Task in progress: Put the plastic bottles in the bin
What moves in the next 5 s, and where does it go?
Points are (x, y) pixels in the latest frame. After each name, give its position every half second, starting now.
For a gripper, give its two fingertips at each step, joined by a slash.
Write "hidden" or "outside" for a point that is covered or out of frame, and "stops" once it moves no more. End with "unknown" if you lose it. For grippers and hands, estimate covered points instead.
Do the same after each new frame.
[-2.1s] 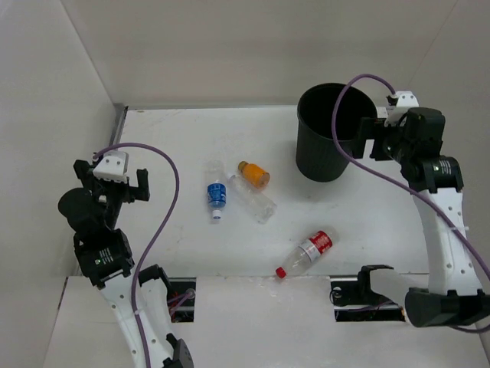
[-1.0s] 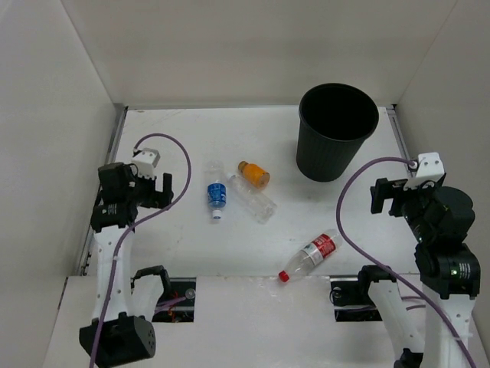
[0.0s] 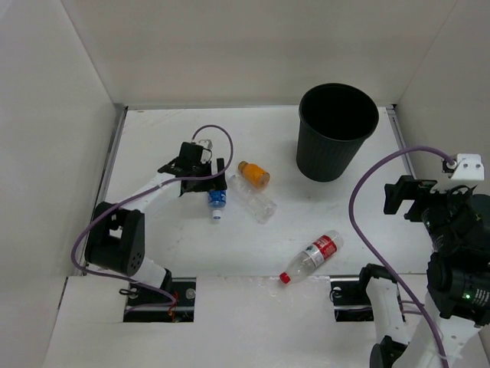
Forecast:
blue-label bottle: (216, 189) (201, 185) (237, 138) (311, 145) (314, 140) (312, 138) (311, 135) (316, 118) (335, 92) (338, 84) (351, 114)
black bin: (335, 130) (335, 130) (335, 130) (335, 130) (335, 130) (335, 130) (335, 130) (340, 130) (352, 128) (358, 127) (358, 127)
robot's left gripper: (202, 188)/(225, 187) (198, 187)/(207, 188) (243, 136)/(253, 145) (315, 153)/(320, 159) (318, 146)/(323, 152) (317, 144)/(321, 152) (320, 145)/(326, 153) (282, 121)/(296, 130) (223, 128)/(239, 134) (208, 134)/(224, 138) (198, 139)/(217, 146)
robot's right gripper: (388, 183)/(427, 184) (384, 170)/(421, 169) (344, 141)/(367, 140) (339, 124)/(343, 115) (338, 121)/(342, 112) (326, 119)/(333, 111) (325, 115)/(326, 113) (318, 97)/(326, 94) (348, 66)/(362, 66) (348, 53)/(363, 52) (351, 73)/(384, 71)

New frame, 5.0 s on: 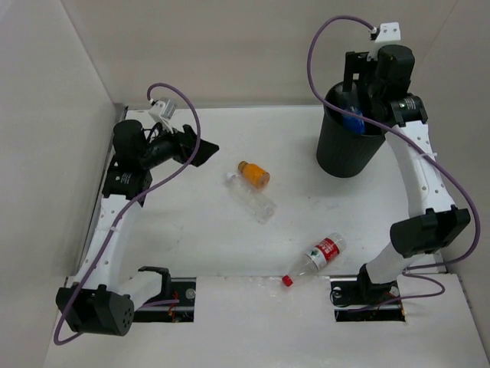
blue-label bottle: (351, 115) (358, 119) (350, 123) (346, 125) (348, 124) stops
clear unlabelled bottle: (252, 198) (252, 198) (252, 198) (252, 198) (257, 188) (290, 138) (319, 159) (325, 155) (343, 135) (370, 90) (380, 85)
robot's left gripper: (198, 139)/(217, 146) (217, 154)/(231, 179) (248, 184)/(241, 210) (261, 182)/(251, 203) (257, 198)/(254, 204) (297, 130)/(300, 140) (325, 158)/(326, 164) (329, 149)/(330, 156) (335, 148)/(338, 164) (253, 131)/(267, 142) (233, 144)/(247, 168)
robot's right gripper: (350, 73)/(384, 71) (414, 80)/(459, 82) (416, 153)/(465, 155) (407, 167)/(454, 169) (399, 155)/(441, 156) (343, 139)/(361, 131) (345, 137)/(354, 123) (344, 140)/(351, 128) (342, 133)/(346, 127) (388, 63)/(405, 65) (380, 58)/(419, 59)

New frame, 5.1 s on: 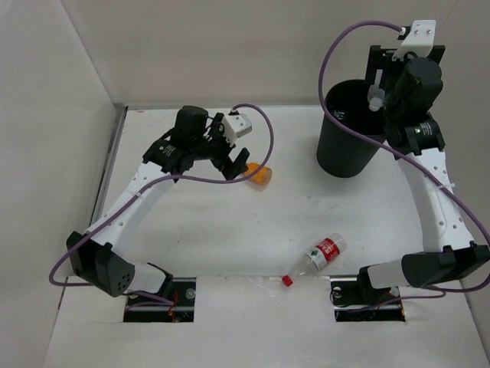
clear unlabelled bottle: (380, 86) (374, 122) stops
small orange bottle: (256, 173) (253, 179) (253, 177) (254, 176) (261, 169) (298, 153) (337, 156) (342, 158) (349, 157) (364, 123) (368, 106)
robot's left gripper: (233, 144)/(247, 168) (231, 159)/(236, 186) (249, 170)/(242, 195) (259, 165)/(251, 186) (260, 171)/(257, 185) (307, 128)/(310, 142) (339, 152)/(341, 162) (344, 155)/(346, 167) (350, 157)/(352, 173) (273, 138)/(287, 159) (257, 156)/(264, 185)
robot's right gripper: (380, 58)/(419, 59) (405, 79)/(450, 79) (416, 145)/(465, 146) (406, 157)/(453, 157) (381, 154)/(415, 153) (347, 147)/(361, 142) (352, 154)/(364, 144) (350, 155)/(365, 143) (347, 153)/(358, 144) (371, 95)/(391, 96) (367, 74)/(400, 76)

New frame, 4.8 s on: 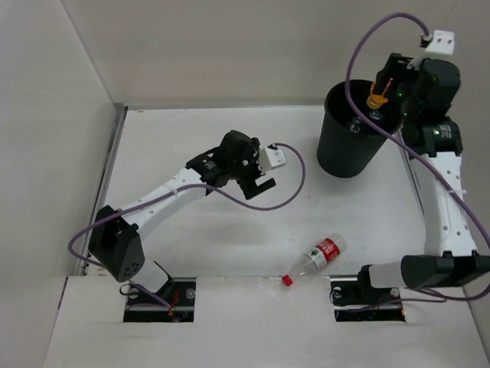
small orange bottle: (381, 90) (352, 128) hidden hidden hidden hidden hidden hidden hidden hidden hidden
red-label bottle: (315, 259) (315, 259) (315, 259) (315, 259) (312, 256) (309, 246) (337, 152) (360, 133) (349, 120) (344, 115) (348, 117)
robot's left gripper: (253, 162)/(263, 188) (276, 152)/(283, 182) (298, 209)/(304, 238) (301, 229)/(318, 250) (303, 245)/(320, 265) (301, 245)/(308, 255) (319, 118)/(326, 127) (362, 144)/(362, 157) (350, 127)/(352, 137) (347, 124)/(350, 133) (350, 127)/(355, 136)
robot's right gripper: (380, 73)/(405, 77) (374, 65)/(411, 67) (479, 108)/outside (462, 127)/outside (477, 105)/outside (463, 100)/outside (393, 105)/(400, 109) (380, 103)/(381, 99) (409, 87)/(429, 88) (353, 111)/(376, 103) (351, 100)/(363, 96)

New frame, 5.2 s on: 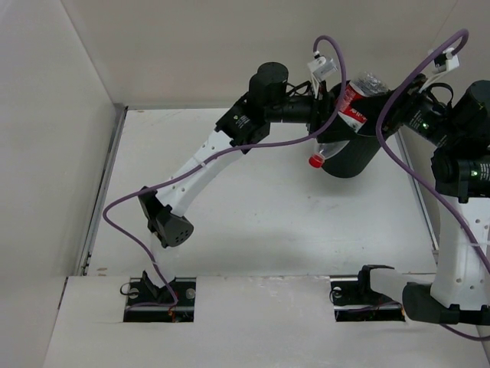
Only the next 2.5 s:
red-label bottle: (350, 118) (361, 87) (374, 90) (376, 112) (378, 114) (378, 115)
robot's left gripper: (352, 126)/(357, 136) (306, 118)/(319, 140) (254, 148)/(262, 177) (189, 97)/(207, 124) (109, 110)/(141, 130) (64, 145)/(109, 151)
robot's right gripper: (355, 99)/(359, 97) (364, 72)/(379, 71) (361, 57)/(398, 56) (366, 98)/(401, 94) (383, 146)/(419, 145) (396, 148)/(428, 155)

